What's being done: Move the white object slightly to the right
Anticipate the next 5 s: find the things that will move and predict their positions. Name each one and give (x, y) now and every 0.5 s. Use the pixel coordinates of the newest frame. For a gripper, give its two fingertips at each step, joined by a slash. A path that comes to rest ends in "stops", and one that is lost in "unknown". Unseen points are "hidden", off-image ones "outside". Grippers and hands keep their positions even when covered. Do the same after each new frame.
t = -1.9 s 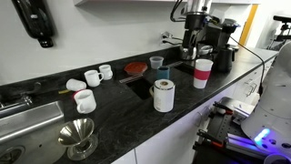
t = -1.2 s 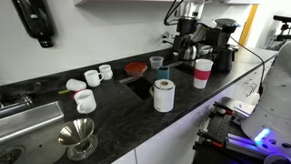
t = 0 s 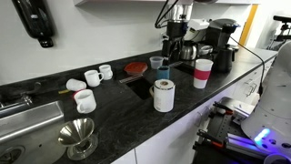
robot gripper: (165, 65)/(174, 60) (160, 71)/(168, 66) (160, 71)/(169, 66) (157, 72)/(169, 67) (152, 74)/(166, 69) (149, 77)/(164, 72) (149, 80)/(163, 76) (149, 83)/(162, 78) (149, 84)/(162, 79) stops

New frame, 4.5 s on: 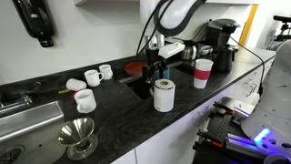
white lidded mug: (163, 95) (163, 95) (163, 95) (163, 95) (163, 95) (164, 95) (165, 95) (165, 94) (163, 89) (164, 83) (171, 80)
robot gripper: (149, 85)/(162, 79) (149, 86)/(162, 80) (150, 89)/(162, 83) (150, 91)/(162, 85) (150, 92)/(162, 86) (152, 92)/(160, 88) (153, 92)/(158, 90) (154, 91)/(157, 89) (153, 85)/(156, 84) (159, 79)/(162, 78) (166, 76)/(169, 75)

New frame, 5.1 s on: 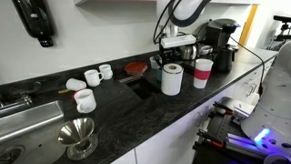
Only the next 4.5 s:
white lidded mug: (171, 79) (171, 79) (171, 78) (171, 79) (177, 80) (179, 80) (178, 80) (176, 80) (176, 82) (176, 84)
robot gripper: (167, 75)/(170, 75) (167, 74)/(170, 74) (168, 74)/(171, 74) (170, 74)/(173, 75) (178, 75)/(181, 76) (182, 76)/(185, 77) (181, 76)/(184, 77) (180, 76)/(183, 77) (178, 75)/(186, 78) (176, 74)/(188, 79)

